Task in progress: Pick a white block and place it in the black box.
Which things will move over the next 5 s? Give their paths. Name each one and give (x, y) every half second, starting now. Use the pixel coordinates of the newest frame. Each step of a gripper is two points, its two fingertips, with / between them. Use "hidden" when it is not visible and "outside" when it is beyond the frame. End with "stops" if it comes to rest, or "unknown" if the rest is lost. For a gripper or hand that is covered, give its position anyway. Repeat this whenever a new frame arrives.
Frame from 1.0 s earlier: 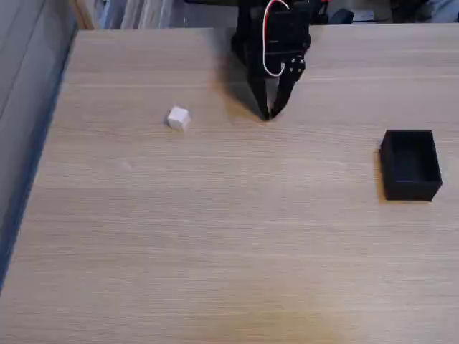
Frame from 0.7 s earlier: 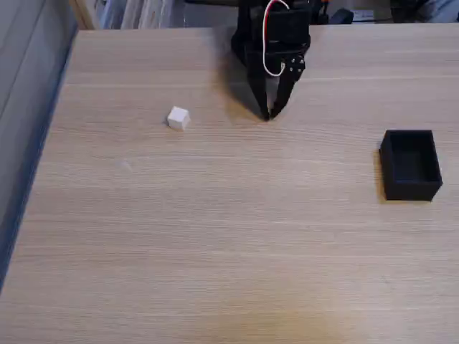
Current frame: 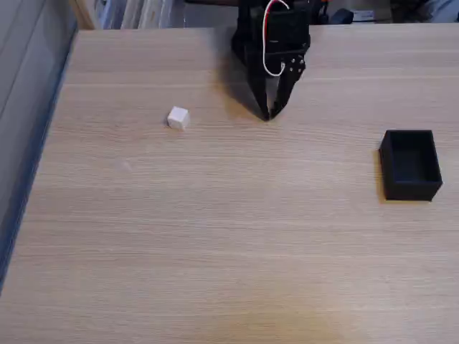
gripper: (271, 117)/(271, 117) (272, 117)/(272, 117) (269, 117)/(269, 117) (253, 112)/(253, 112) (201, 99)/(201, 99) (173, 97)/(201, 103) (163, 102)/(196, 110) (155, 104)/(189, 113) (153, 112)/(187, 120) (154, 117)/(187, 124) (153, 121)/(185, 129)

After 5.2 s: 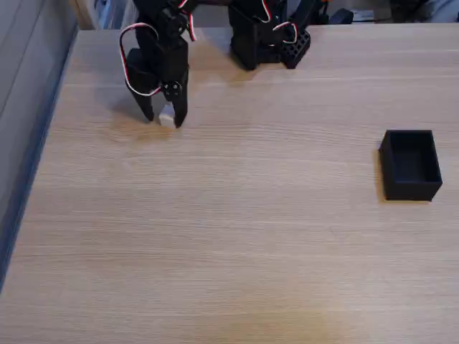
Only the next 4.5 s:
white block: (169, 116) (161, 114) (215, 110) (319, 92) (381, 96) (411, 120) (419, 144) (411, 168) (407, 174) (407, 174)
gripper: (152, 124)/(176, 129) (151, 124)/(162, 126) (187, 133)/(200, 133) (328, 105)/(337, 101) (390, 102)/(397, 96) (418, 133)/(425, 126) (432, 140)/(441, 132) (422, 138)/(433, 129) (326, 105)/(326, 105) (290, 108)/(290, 108)

